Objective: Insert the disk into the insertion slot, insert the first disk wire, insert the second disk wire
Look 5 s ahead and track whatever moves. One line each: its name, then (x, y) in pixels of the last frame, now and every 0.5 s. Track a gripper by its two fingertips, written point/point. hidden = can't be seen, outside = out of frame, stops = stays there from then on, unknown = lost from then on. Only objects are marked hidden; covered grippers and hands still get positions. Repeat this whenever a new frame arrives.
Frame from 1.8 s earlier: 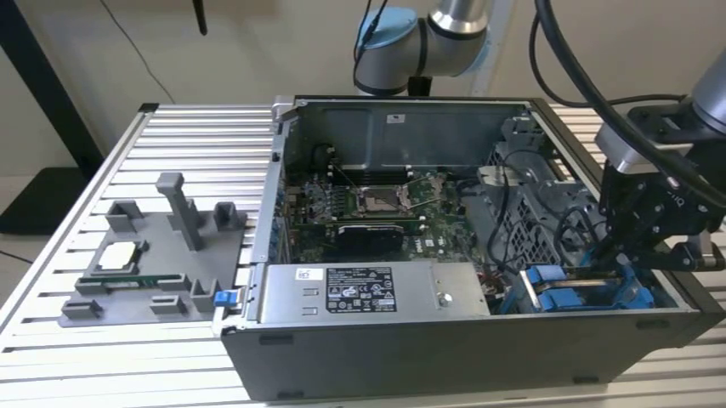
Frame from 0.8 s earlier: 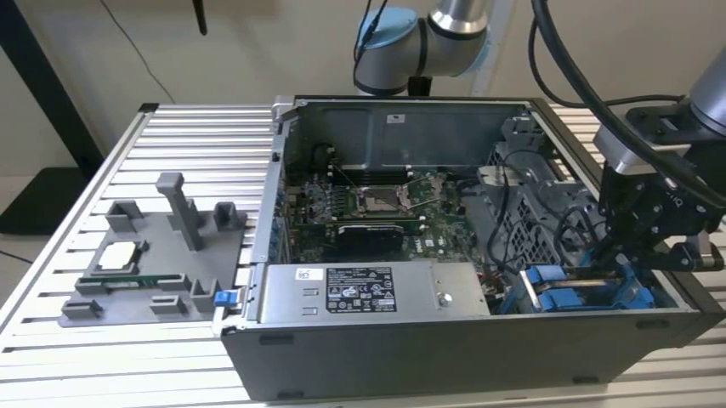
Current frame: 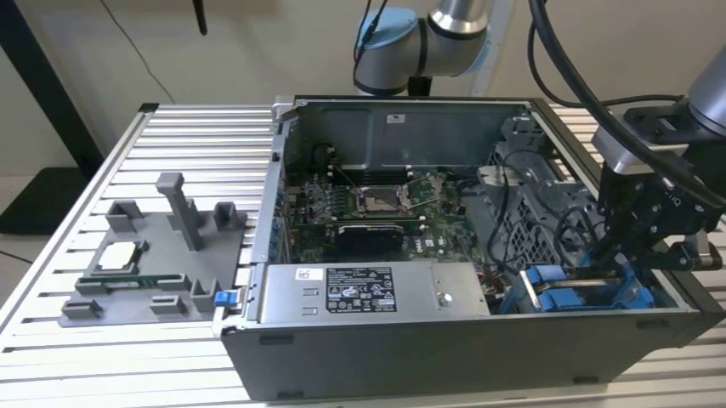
gripper: (603, 259)/(603, 259) (601, 262)/(601, 262) (597, 267)/(597, 267) (584, 228)/(625, 296) (594, 215)/(638, 283) (604, 200)/(652, 269) (611, 189)/(662, 258) (611, 188)/(663, 258) (612, 188)/(663, 256) (615, 184)/(666, 251) (620, 181)/(671, 245)

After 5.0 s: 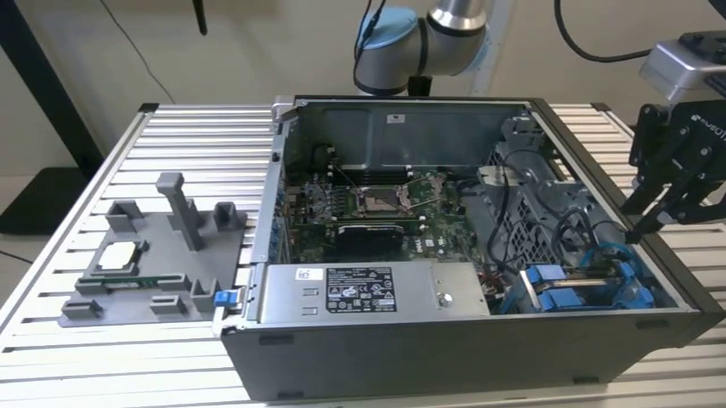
gripper: (620, 181)/(671, 245) (624, 184)/(675, 249) (622, 188)/(672, 253) (619, 192)/(668, 257) (619, 196)/(669, 261) (631, 237)/(631, 237) (631, 237)/(631, 237) (632, 235)/(632, 235) (634, 227)/(634, 227) (622, 224)/(622, 224) (601, 225)/(601, 225)

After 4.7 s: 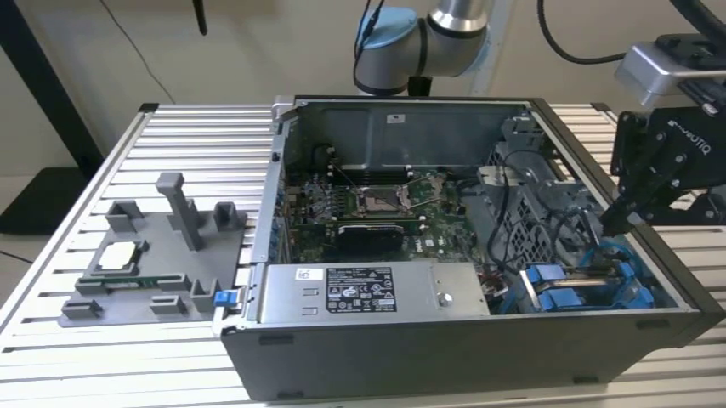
gripper: (614, 225)/(614, 225) (593, 225)/(593, 225) (578, 226)/(578, 226) (577, 226)/(577, 226) (577, 227)/(577, 227) (579, 229)/(579, 229) (582, 233)/(582, 233) (585, 238)/(585, 238) stops

